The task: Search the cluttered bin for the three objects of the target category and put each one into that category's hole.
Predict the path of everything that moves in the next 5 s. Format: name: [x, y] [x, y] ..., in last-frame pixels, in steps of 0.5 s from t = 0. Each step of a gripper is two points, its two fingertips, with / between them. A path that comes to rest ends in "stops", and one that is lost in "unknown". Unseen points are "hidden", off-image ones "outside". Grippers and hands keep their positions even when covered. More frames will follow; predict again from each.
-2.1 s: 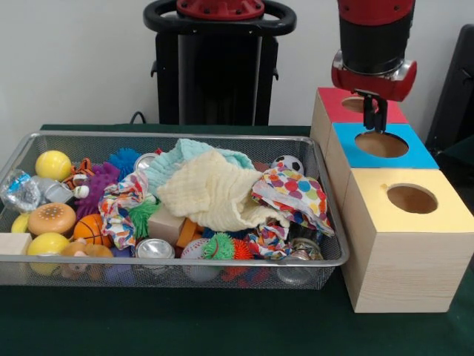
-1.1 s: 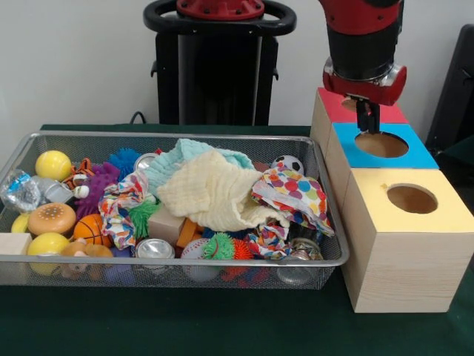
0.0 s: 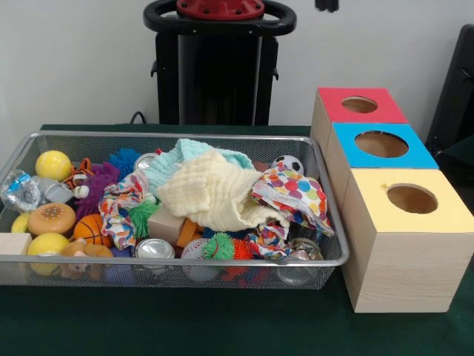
gripper: [322, 9]/[322, 9] [272, 56]/[272, 56] [258, 63]/[258, 63] [252, 67]/[252, 67] [231, 80]/[231, 80] [230, 91]/[230, 91] [226, 84]/[226, 84] [181, 81]/[181, 81] [152, 96]/[152, 96] [147, 116]/[147, 116] [128, 148]/[128, 148]

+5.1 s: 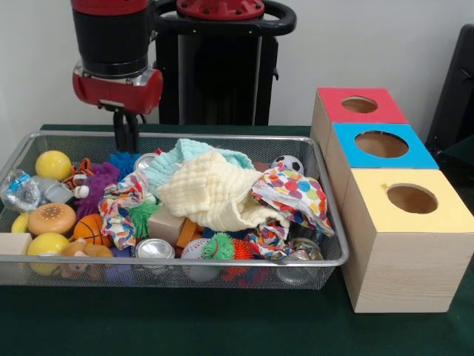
gripper: [128, 148]/[128, 148] [105, 170]/[105, 170] [104, 182]/[104, 182] [101, 183]/[101, 183] [83, 181]/[83, 181] [75, 180]/[75, 180] [71, 182]/[71, 182] [54, 181]/[54, 181] [44, 181]/[44, 181] [44, 181]/[44, 181] [35, 176]/[35, 176]

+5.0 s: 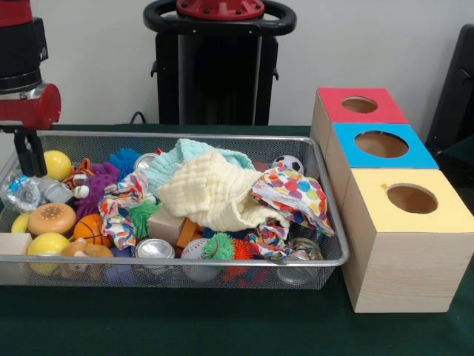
gripper: [35, 176]/[35, 176] [30, 176]/[30, 176] [31, 179]/[31, 179] [38, 186]/[38, 186] [42, 189]/[42, 189] [37, 191]/[36, 191] [42, 193]/[12, 193] [39, 193]/[8, 195] [55, 200]/[24, 201] [70, 210]/[39, 213] [74, 216]/[44, 219]

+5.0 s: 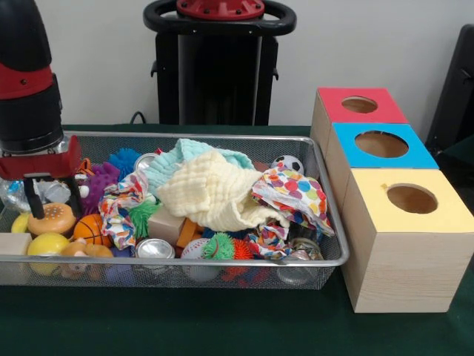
gripper: [73, 216]/[43, 218] [58, 205]/[28, 207] [14, 183]/outside [26, 187]/outside [34, 189]/[2, 191] [33, 184]/[3, 186] [41, 177]/[12, 180] [53, 174]/[25, 177] [55, 176]/[27, 180] [59, 180]/[32, 183] [58, 180]/[31, 183]

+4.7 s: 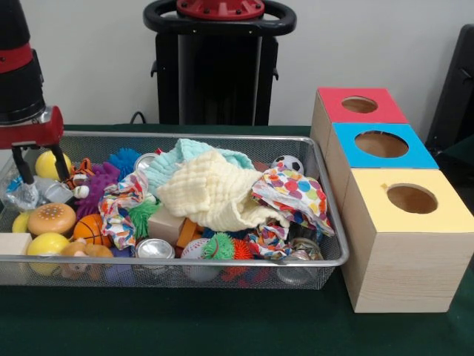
crumpled clear plastic bottle: [19, 193] [19, 193] [19, 192] [19, 192] [20, 192] [20, 191] [23, 189] [25, 191] [27, 191] [32, 193] [38, 194]
gripper: [59, 180]/[32, 183] [59, 180]/[32, 184] [60, 181]/[33, 185] [65, 184]/[37, 188] [62, 186]/[34, 190] [49, 197]/[21, 201] [42, 199]/[14, 203] [30, 187]/[2, 190] [27, 175]/outside [22, 176]/[17, 177] [20, 177]/[20, 177]

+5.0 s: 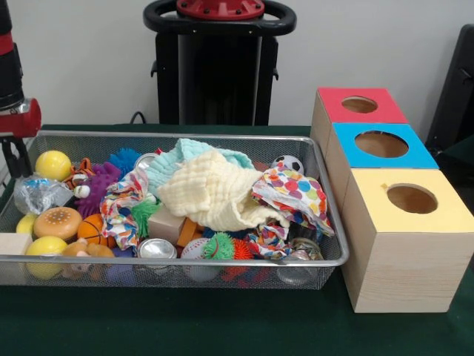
crumpled clear plastic bottle: [38, 194] [29, 194] stops
gripper: [20, 177]/[20, 177] [22, 172]/[22, 172] [27, 163]/[27, 163] [39, 166]/[39, 166] [62, 177]/[62, 177] [70, 180]/[70, 180] [82, 181]/[60, 186] [81, 184]/[55, 189] [77, 184]/[52, 189] [77, 184]/[53, 189] [71, 176]/[46, 181]

